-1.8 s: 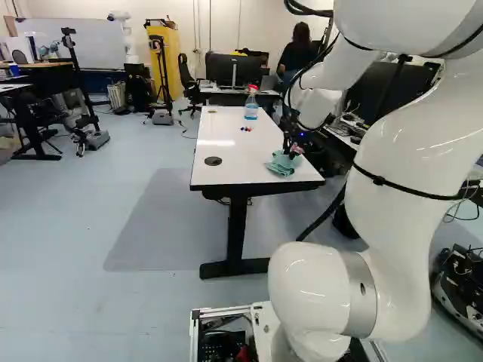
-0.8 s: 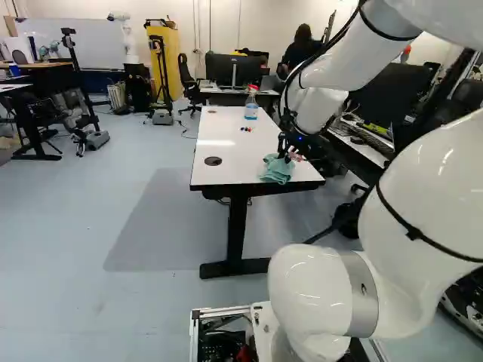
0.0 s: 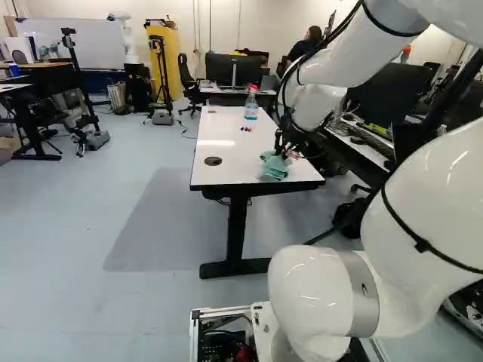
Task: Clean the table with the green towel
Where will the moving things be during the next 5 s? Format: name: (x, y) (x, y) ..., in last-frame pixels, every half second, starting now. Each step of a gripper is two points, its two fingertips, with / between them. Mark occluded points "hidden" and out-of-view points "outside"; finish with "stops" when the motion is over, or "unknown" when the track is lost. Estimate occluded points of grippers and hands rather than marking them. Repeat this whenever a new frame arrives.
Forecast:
green towel: (275, 166) (264, 154) (251, 152) (239, 152) (226, 152) (218, 152) (219, 163) (219, 168) stops
robot's right gripper: (276, 159)/(279, 160) (265, 148)/(268, 149) (253, 146)/(255, 147) (240, 146)/(243, 146) (228, 145)/(230, 146) (220, 144)/(222, 145) (217, 143)/(225, 146) (206, 138)/(237, 146) (207, 138)/(237, 146) (217, 138)/(248, 148) (230, 138)/(260, 149)

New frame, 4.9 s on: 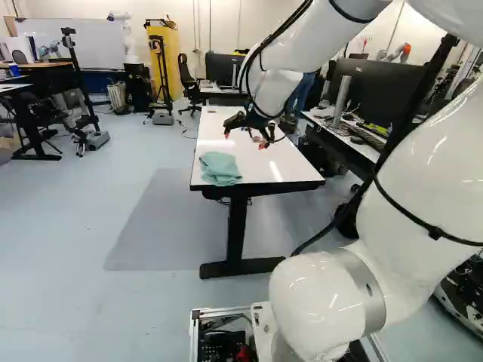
robot's right gripper: (227, 138)/(257, 149) (240, 138)/(269, 149) (243, 138)/(272, 150) (245, 141)/(274, 152) (248, 145)/(277, 154) (250, 151)/(281, 157) (251, 156)/(282, 160) (250, 161)/(282, 162) (249, 164)/(281, 164) stops

